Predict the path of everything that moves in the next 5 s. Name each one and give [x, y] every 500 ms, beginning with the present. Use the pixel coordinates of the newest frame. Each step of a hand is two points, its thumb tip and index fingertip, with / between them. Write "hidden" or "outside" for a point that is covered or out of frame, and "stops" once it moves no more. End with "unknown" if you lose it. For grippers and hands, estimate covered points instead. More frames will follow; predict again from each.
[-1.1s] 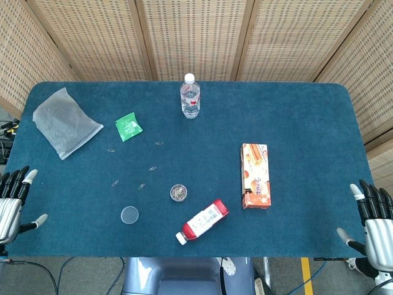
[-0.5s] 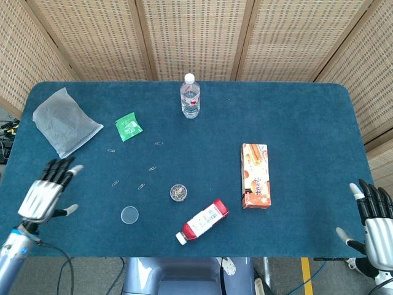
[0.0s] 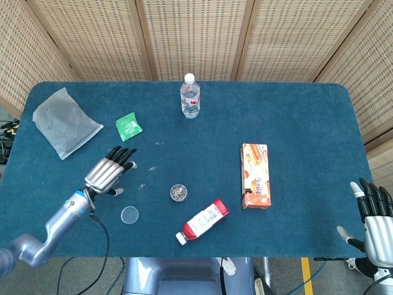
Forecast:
left robot hand: [122, 190]/[135, 166] [138, 192]/[147, 178] [138, 192]/[145, 181] [136, 192]/[143, 181] [138, 191]/[143, 183] [138, 191]/[141, 183] [138, 189]/[144, 179] [141, 189]/[144, 184] [141, 189]/[142, 186] [155, 185]/[157, 182] [170, 190]/[171, 187]

